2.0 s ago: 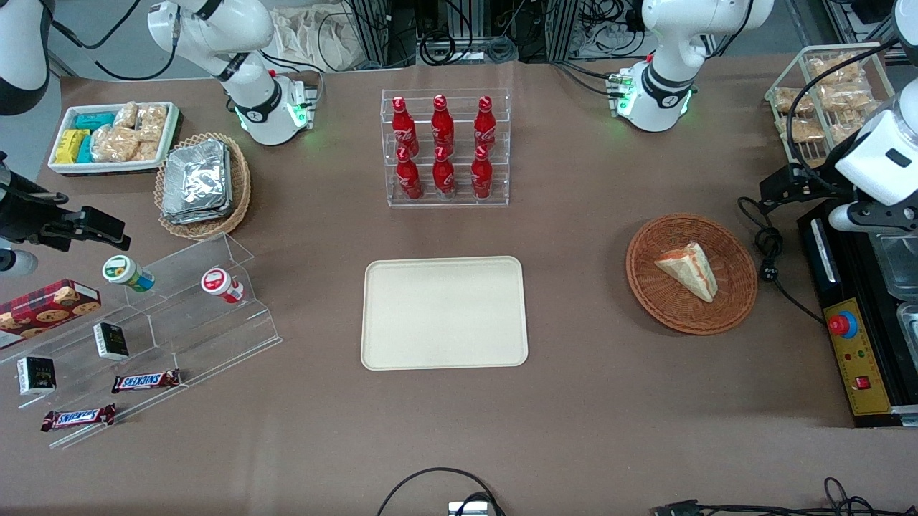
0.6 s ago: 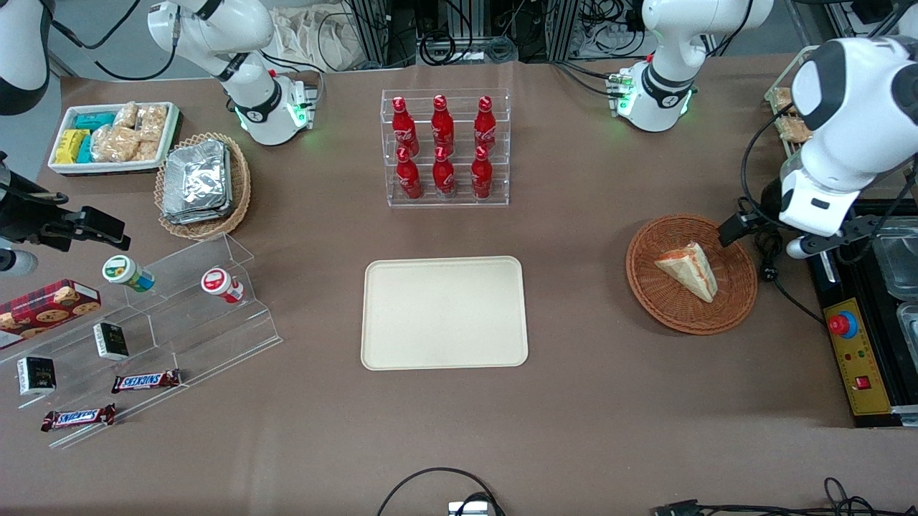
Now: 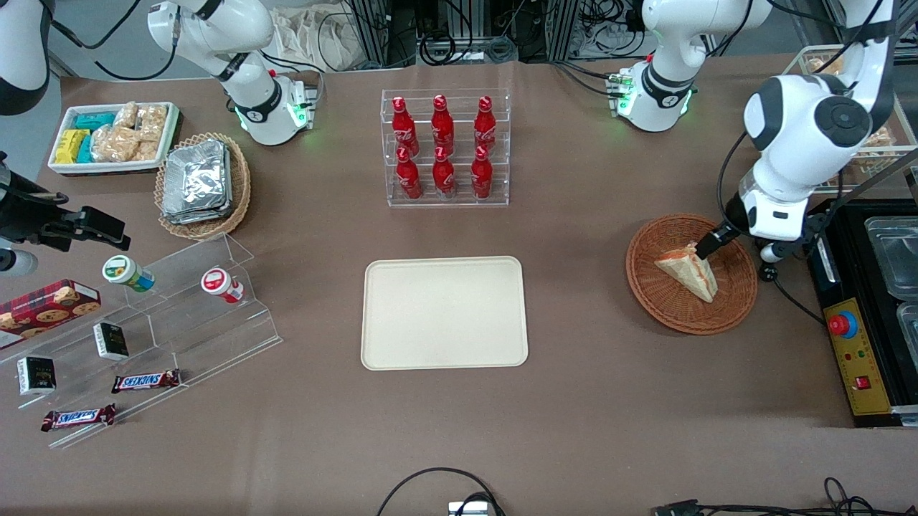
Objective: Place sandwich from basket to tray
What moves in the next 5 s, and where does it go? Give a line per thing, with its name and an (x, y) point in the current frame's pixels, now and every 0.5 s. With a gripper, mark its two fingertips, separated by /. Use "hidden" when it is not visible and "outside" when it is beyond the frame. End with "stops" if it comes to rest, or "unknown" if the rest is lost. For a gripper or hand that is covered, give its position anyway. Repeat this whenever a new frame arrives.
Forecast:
wrapped triangular sandwich: (690, 269) (690, 269) (690, 269) (690, 270) (691, 271) (690, 266) (681, 263) (649, 266) (613, 274) (571, 289) (533, 297)
gripper: (701, 256)/(732, 234) (688, 262)/(712, 238) (681, 270)/(704, 246) (678, 271)/(696, 251) (682, 267)/(690, 258) (684, 254)/(694, 246) (677, 246)/(688, 243) (646, 243)/(657, 242) (608, 249)/(619, 248) (567, 260)/(579, 260) (529, 268)/(543, 269)

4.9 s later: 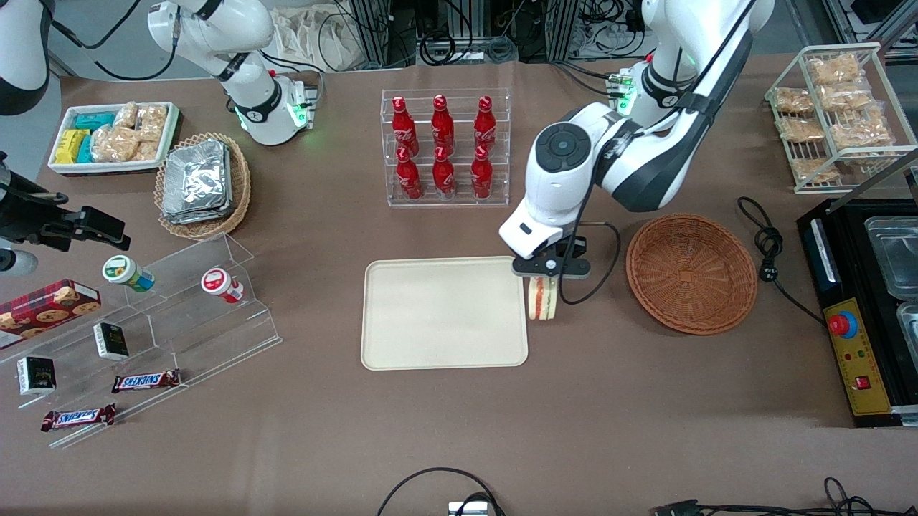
wrapped triangular sandwich: (541, 294) (511, 305) (499, 304) (492, 299) stops
gripper: (537, 265)/(551, 266) (507, 278)/(520, 278) (490, 280)/(503, 281) (487, 282)/(499, 282) (478, 280)/(506, 281) (470, 290)/(509, 289) (512, 307)/(556, 297) (572, 322)/(618, 303) (603, 323)/(650, 304) (674, 302)/(729, 291) (723, 251)/(783, 247)

